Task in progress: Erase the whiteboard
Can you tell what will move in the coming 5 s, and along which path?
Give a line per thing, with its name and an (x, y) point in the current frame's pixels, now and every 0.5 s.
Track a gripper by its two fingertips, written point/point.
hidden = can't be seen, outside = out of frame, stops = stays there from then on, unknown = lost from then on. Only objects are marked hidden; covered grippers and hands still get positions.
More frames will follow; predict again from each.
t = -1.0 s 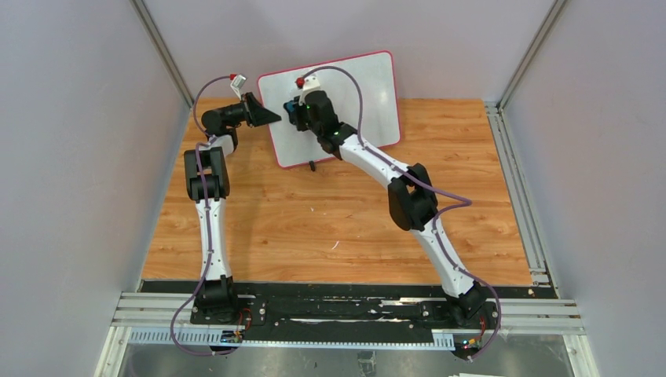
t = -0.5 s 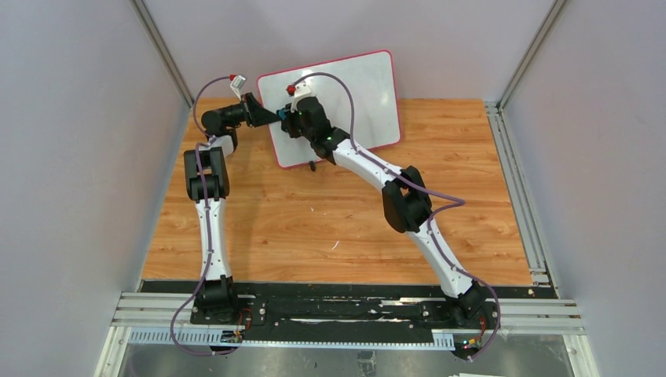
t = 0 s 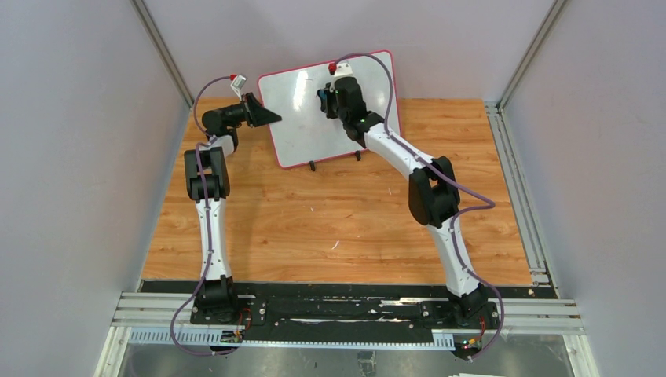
blue eraser: (323, 98) (317, 95) (291, 105) (314, 92) (335, 85) (309, 103) (318, 109) (350, 113) (380, 128) (417, 157) (418, 208)
robot's right gripper: (327, 101)/(328, 101) (319, 99)/(320, 99) (296, 110)/(296, 109) (317, 95)/(318, 94) (345, 86)/(346, 86) (311, 107)/(312, 107) (315, 114)/(315, 114) (348, 114)/(348, 114) (389, 120)/(389, 120) (424, 161)/(425, 161) (424, 218)/(425, 218)

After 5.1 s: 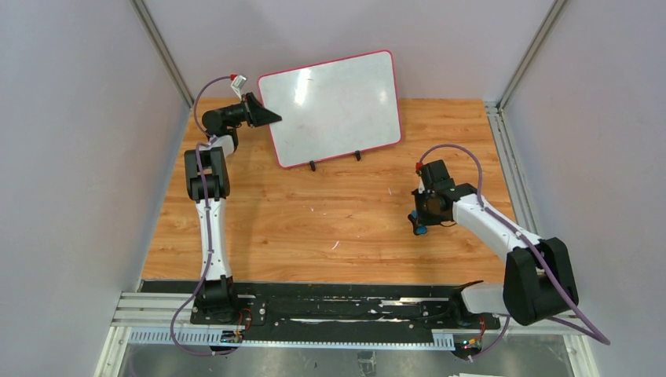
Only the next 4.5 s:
robot's left gripper: (282, 118)/(282, 118) (282, 118)/(282, 118) (282, 118)/(282, 118) (283, 121)/(283, 122) (286, 129)/(285, 131) (284, 123)/(284, 127) (275, 119)/(275, 123) (249, 120)/(250, 123) (248, 134)/(248, 136) (233, 150)/(234, 152)
robot's right gripper: (420, 224)/(421, 224) (409, 227)/(424, 226) (407, 227)/(425, 226) (407, 229)/(425, 228) (407, 229)/(425, 228) (407, 229)/(425, 228) (409, 223)/(426, 223) (411, 222)/(428, 222) (416, 223)/(433, 222) (419, 222)/(437, 222)

